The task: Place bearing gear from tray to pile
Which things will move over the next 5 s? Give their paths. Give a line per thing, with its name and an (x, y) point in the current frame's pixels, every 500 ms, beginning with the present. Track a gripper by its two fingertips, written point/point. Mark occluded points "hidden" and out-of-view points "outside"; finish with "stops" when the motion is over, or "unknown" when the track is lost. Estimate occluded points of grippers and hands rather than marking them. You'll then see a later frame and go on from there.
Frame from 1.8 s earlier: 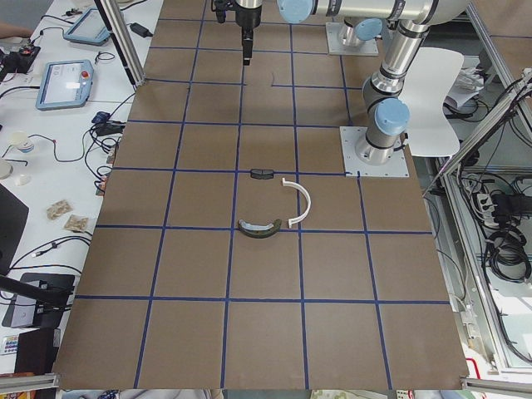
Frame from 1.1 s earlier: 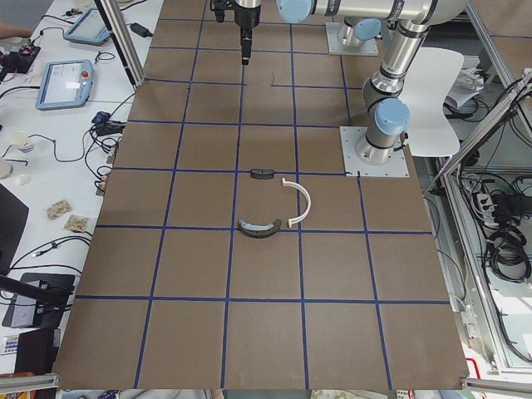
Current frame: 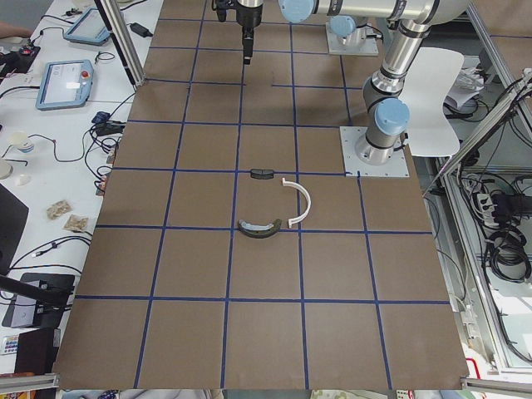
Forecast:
robot's right gripper: outside outside outside outside outside outside outside outside (233, 13)/(232, 11) (237, 63)/(237, 60) (242, 79)/(242, 77)

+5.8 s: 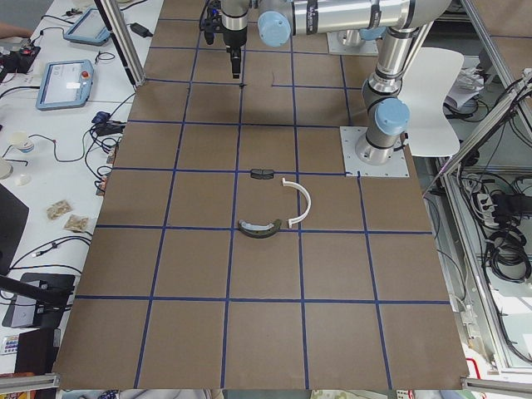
small black bearing gear: (242, 85) (242, 85) (242, 85) (241, 85) (239, 86) (238, 86) (230, 111) (240, 160) (250, 190) (255, 195) (259, 199)
robot's left gripper: (236, 78)/(235, 60) (229, 82)/(227, 66) (236, 87)/(235, 74) (241, 88)/(240, 76) (241, 87)/(241, 81) (237, 89)/(237, 85) (230, 113)/(230, 109) (239, 164)/(239, 160) (254, 198)/(255, 193) (255, 202)/(256, 195) (222, 179)/(226, 161)
robot's right gripper: (230, 52)/(233, 43) (232, 7)/outside outside outside outside outside outside outside outside outside outside

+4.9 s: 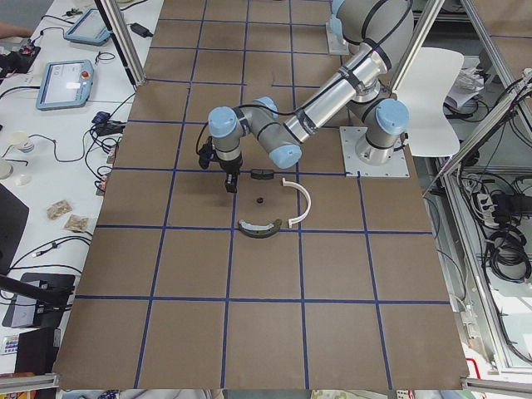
small black bearing gear: hidden hidden hidden hidden hidden hidden hidden (249, 90) (250, 89) (246, 89) (240, 97)
robot's left gripper: (233, 190)/(236, 174) (207, 146)/(212, 127) (213, 110)/(216, 92) (219, 107)/(221, 89) (220, 109)/(222, 92) (232, 98)/(233, 82) (248, 87)/(248, 73) (250, 91)/(249, 79) (249, 91)/(248, 82) (249, 88)/(249, 84) (238, 96)/(238, 92)
robot's right gripper: outside (233, 13)/(233, 10) (242, 57)/(243, 54) (247, 78)/(247, 75) (244, 79)/(245, 73) (235, 40)/(238, 29) outside outside stops

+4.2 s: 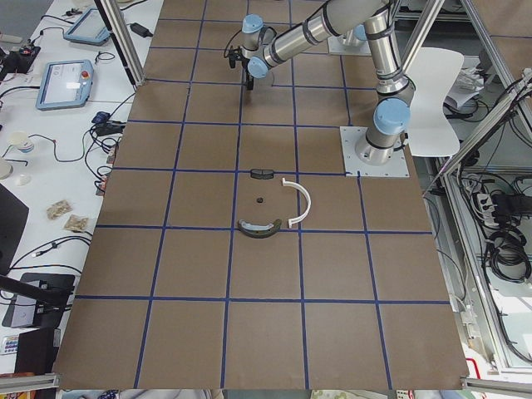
small black bearing gear: (250, 89) (244, 89) (239, 109) (235, 143) (242, 166) (251, 189) (254, 194) stops
robot's left gripper: (249, 91)/(249, 83) (247, 88)/(247, 83) (235, 107)/(236, 103) (239, 146)/(240, 141) (253, 184)/(254, 178) (258, 191)/(259, 185) (257, 194)/(258, 188) (254, 198)/(256, 187) (240, 180)/(244, 163) (230, 114)/(232, 98) (242, 67)/(244, 52)

